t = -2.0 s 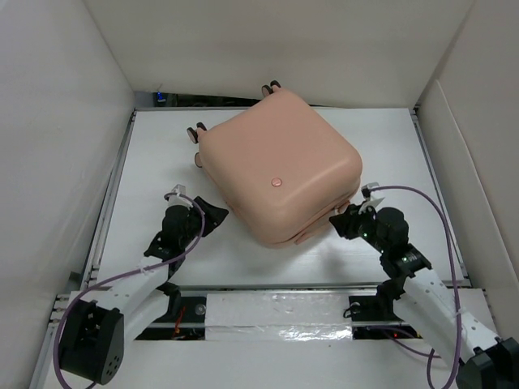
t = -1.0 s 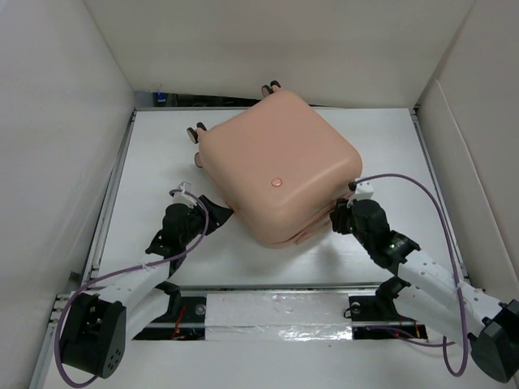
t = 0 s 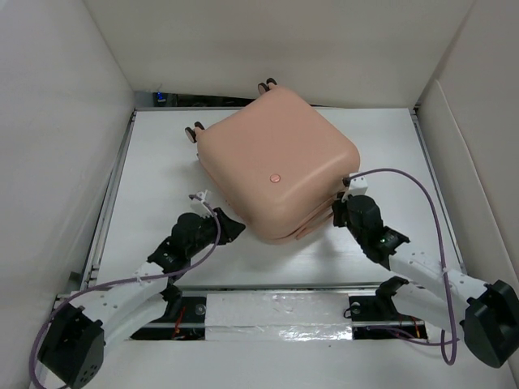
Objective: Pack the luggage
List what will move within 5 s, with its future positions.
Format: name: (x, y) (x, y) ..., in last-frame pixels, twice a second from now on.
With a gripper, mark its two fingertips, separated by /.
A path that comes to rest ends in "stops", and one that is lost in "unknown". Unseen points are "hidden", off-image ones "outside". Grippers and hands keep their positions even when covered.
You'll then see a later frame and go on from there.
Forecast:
pink hard-shell suitcase: (276, 163) (278, 163) (287, 159) (304, 157) (310, 169) (312, 174) (313, 175) (316, 176) stops
robot's left gripper: (238, 225)/(243, 224) (260, 236)/(268, 237) (273, 233)/(280, 234) (273, 229)/(285, 230) (212, 167)/(230, 153) (227, 137)/(245, 121) (237, 130)/(246, 120) (235, 131)/(236, 130) (224, 145)/(239, 130) (233, 141)/(248, 127) (247, 133)/(258, 118)
robot's right gripper: (333, 205)/(333, 205) (313, 225)/(313, 225) (291, 246)/(291, 246) (280, 234)/(280, 234) (299, 253)/(299, 253) (300, 259)/(300, 259) (300, 259)/(300, 259) (307, 257)/(307, 257) (308, 257)/(308, 257) (307, 257)/(307, 257) (304, 258)/(304, 258)

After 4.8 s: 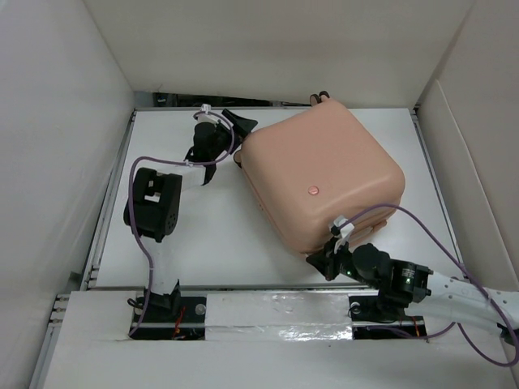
pink hard-shell suitcase: (319, 176) (321, 176) (302, 177) (268, 172) (270, 170) (289, 169) (309, 166) (326, 163) (333, 163) stops
robot's left gripper: (244, 137)/(257, 122) (253, 128)/(257, 117) (227, 142)/(229, 132) (175, 181)/(179, 169) (181, 184)/(185, 174) (204, 189)/(209, 181) (252, 206)/(261, 200) (281, 211)/(295, 212) (229, 159)/(250, 153) (233, 142)/(257, 148) (246, 141)/(260, 148)
robot's right gripper: (306, 258)/(306, 258) (304, 259)/(304, 259) (311, 259)/(311, 259) (303, 248)/(303, 248) (294, 240)/(294, 240) (287, 240)/(287, 240) (287, 236)/(287, 236) (297, 233)/(297, 233) (318, 238)/(318, 238) stops

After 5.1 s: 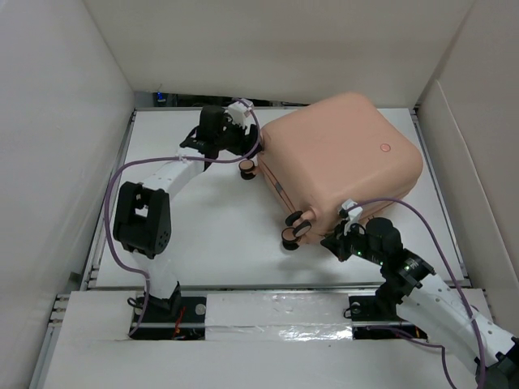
pink hard-shell suitcase: (337, 165) (331, 155) (327, 142) (330, 148) (331, 149) (331, 148) (331, 148) (331, 148) (331, 148) (325, 148) (309, 146)
robot's left gripper: (246, 140)/(261, 148) (230, 159)/(246, 161) (265, 216)/(273, 220) (311, 186)/(333, 204) (327, 209)/(340, 221) (332, 212)/(343, 218) (327, 210)/(340, 217) (301, 188)/(319, 200) (313, 196)/(327, 206) (320, 201)/(330, 208) (325, 203)/(337, 211)
robot's right gripper: (319, 241)/(319, 241) (322, 235)/(322, 235) (334, 209)/(334, 209) (339, 221)/(339, 221) (341, 220)/(341, 220) (330, 224)/(330, 224) (328, 223)/(328, 223) (324, 215)/(324, 215) (330, 217)/(343, 214) (387, 192)/(399, 198) (368, 170)/(377, 172)

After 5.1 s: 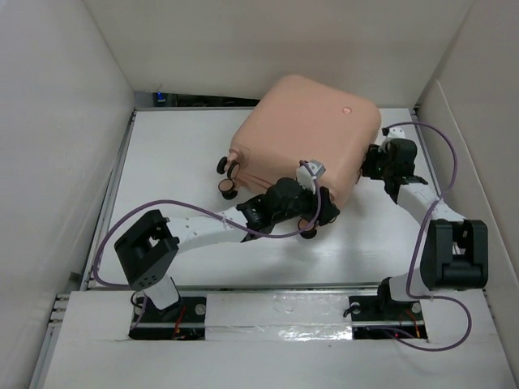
pink hard-shell suitcase: (305, 146) (288, 147) (295, 141) (298, 138) (297, 137) (297, 136) (310, 135) (320, 131) (317, 137) stops
robot's left gripper: (327, 205)/(340, 212) (324, 200)/(338, 205) (329, 193)/(341, 197) (328, 193)/(340, 196) (329, 192)/(340, 195) (328, 190)/(339, 193) (336, 190)/(347, 192) (341, 187)/(351, 187) (297, 162)/(316, 163) (219, 150)/(247, 149) (221, 145)/(246, 153)
robot's right gripper: (360, 165)/(369, 166) (346, 179)/(348, 178) (327, 213)/(334, 210) (326, 203)/(334, 201) (330, 196)/(335, 195) (331, 194)/(331, 194) (327, 202)/(327, 202) (314, 196)/(314, 196) (303, 203)/(303, 203) (310, 209)/(310, 209) (309, 209)/(309, 209)

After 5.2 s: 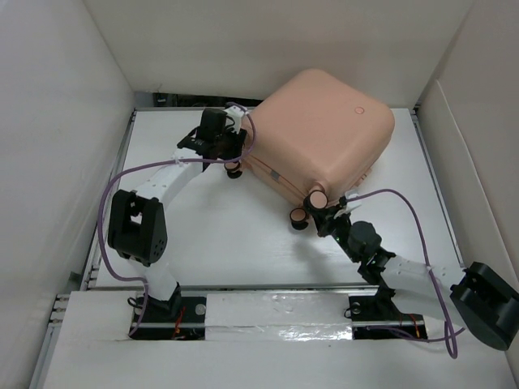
pink hard-shell suitcase: (317, 139) (319, 139) (319, 139) (321, 137) (322, 136) (323, 135) (323, 135) (323, 135) (327, 144) (328, 148) (307, 124)
robot's left gripper: (228, 148)/(241, 153) (228, 133)/(249, 143) (238, 133)/(247, 138) (258, 145)/(268, 149) (331, 227)/(341, 237) (236, 153)/(266, 157) (236, 147)/(263, 156) (253, 157)/(265, 161) (276, 179)/(288, 183) (280, 207)/(294, 211) (285, 221)/(289, 223)
robot's right gripper: (309, 209)/(309, 209) (309, 209)/(309, 209) (311, 208)/(311, 208) (330, 199)/(330, 199) (344, 192)/(344, 192) (347, 187)/(347, 187) (346, 186)/(346, 186) (333, 195)/(333, 195) (314, 202)/(314, 202) (309, 202)/(317, 195) (312, 169)/(317, 166)

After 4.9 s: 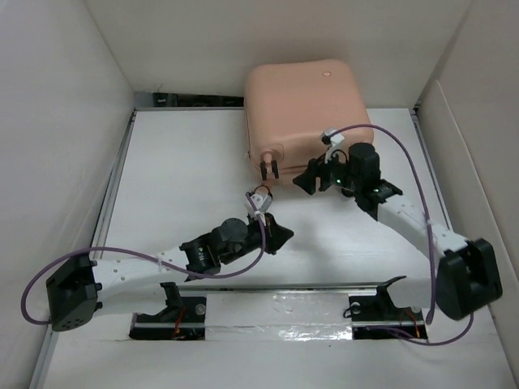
pink hard-shell suitcase: (307, 124) (307, 124) (307, 124) (307, 124) (306, 125) (305, 126) (304, 126) (307, 129) (313, 133) (312, 136) (310, 138)
robot's left gripper: (291, 230)/(293, 231) (252, 172)/(282, 172) (254, 172)/(283, 171) (264, 170)/(282, 170) (262, 177)/(279, 177) (264, 182)/(277, 182) (264, 182)/(277, 182) (269, 183)/(282, 183) (297, 199)/(301, 199) (302, 202)/(312, 203) (301, 172)/(309, 173)
robot's right gripper: (295, 178)/(306, 170) (354, 190)/(362, 191) (365, 180)/(377, 183) (356, 176)/(364, 179) (353, 174)/(360, 175) (351, 174)/(356, 174) (354, 172)/(354, 172) (319, 184)/(319, 184) (289, 197)/(289, 197) (290, 209)/(290, 209) (299, 213)/(299, 213)

